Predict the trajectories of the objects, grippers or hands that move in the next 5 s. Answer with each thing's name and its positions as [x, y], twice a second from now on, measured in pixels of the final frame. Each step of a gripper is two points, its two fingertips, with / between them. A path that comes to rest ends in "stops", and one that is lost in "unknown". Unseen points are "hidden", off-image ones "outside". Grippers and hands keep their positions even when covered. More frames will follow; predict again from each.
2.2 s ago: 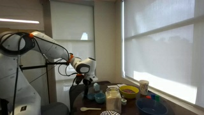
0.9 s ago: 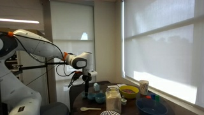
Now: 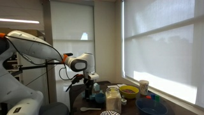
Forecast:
white plastic spoon: [90, 109] [90, 109] [90, 109] [90, 109] [90, 109] [90, 109] [90, 109] [89, 109] [86, 108] [86, 106] [92, 99]
gripper: [88, 101]/[91, 95] [90, 105]/[92, 100] [90, 111]/[92, 104] [94, 111]/[96, 104] [96, 112]/[96, 106] [95, 112]/[96, 106] [94, 112]/[95, 108] [94, 111]/[94, 110] [90, 109]/[91, 108] [89, 109]/[90, 107] [96, 101]/[97, 100]

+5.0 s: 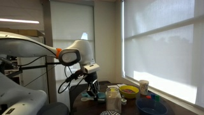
white plastic spoon: [92, 99] [98, 92] [103, 88] [109, 84] [115, 80] [118, 85] [119, 88] [119, 89] [118, 90] [117, 90] [116, 92]
gripper: [96, 101]/[97, 100] [103, 93]/[104, 92] [106, 91]/[106, 90] [114, 80]/[114, 79] [119, 80]/[119, 79] [122, 85]/[122, 84] [122, 87]/[122, 86] [122, 89]/[122, 88] [121, 90]/[121, 89] [120, 91]/[120, 90] [119, 92]/[119, 91]

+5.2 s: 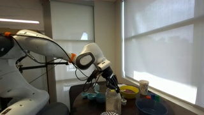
white plastic spoon: [116, 92] [116, 92] [116, 92] [116, 92] [118, 90] [118, 87] [114, 82] [107, 79] [106, 80] [106, 81] [106, 84]
gripper: [119, 92]/[119, 91] [118, 93]/[119, 92] [119, 93]/[119, 92] [119, 93]/[120, 92] [121, 91]/[121, 90] [122, 88]/[122, 87] [117, 83]/[117, 82] [109, 79]/[110, 78] [109, 79]/[109, 79] [108, 80]/[109, 80] [108, 83]/[109, 83]

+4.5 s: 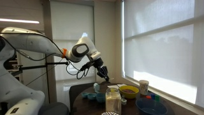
white plastic spoon: [106, 81] [106, 84] [107, 85] [107, 85] [107, 86] [106, 85] [106, 83] [106, 81] [106, 81] [108, 80] [109, 78]
gripper: [108, 81]/[109, 80] [108, 84]/[109, 83] [109, 84]/[109, 84] [110, 84]/[110, 84] [109, 84]/[110, 83] [108, 83]/[109, 83] [108, 80]/[108, 80] [107, 78]/[108, 78] [107, 78]/[108, 78] [110, 78]/[111, 78] [111, 75]/[112, 75]

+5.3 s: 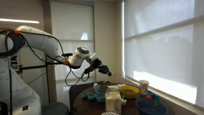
white plastic spoon: [109, 77] [110, 77] [111, 75] [113, 75] [116, 78] [119, 84] [118, 88] [117, 90] [117, 90] [118, 89] [119, 86]
gripper: [111, 75]/[111, 75] [112, 75]/[112, 74] [113, 73]/[114, 72] [114, 73]/[114, 72] [118, 75]/[119, 74] [121, 83]/[122, 82] [120, 87]/[120, 87] [119, 89]/[120, 88] [119, 90]/[120, 89] [120, 88]/[121, 87] [122, 86]/[123, 85]

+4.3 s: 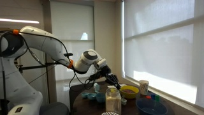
white plastic spoon: [117, 90] [119, 87] [120, 84] [118, 82] [116, 79] [114, 78] [107, 79] [101, 82] [100, 83] [99, 85] [98, 86]
gripper: [120, 89]/[120, 88] [121, 87]/[122, 87] [123, 83]/[124, 83] [120, 77]/[120, 76] [117, 76]/[117, 75] [117, 76]/[117, 75] [110, 77]/[110, 77] [104, 81]/[104, 81] [102, 83]/[102, 83] [101, 84]/[102, 84] [101, 85]/[101, 84]

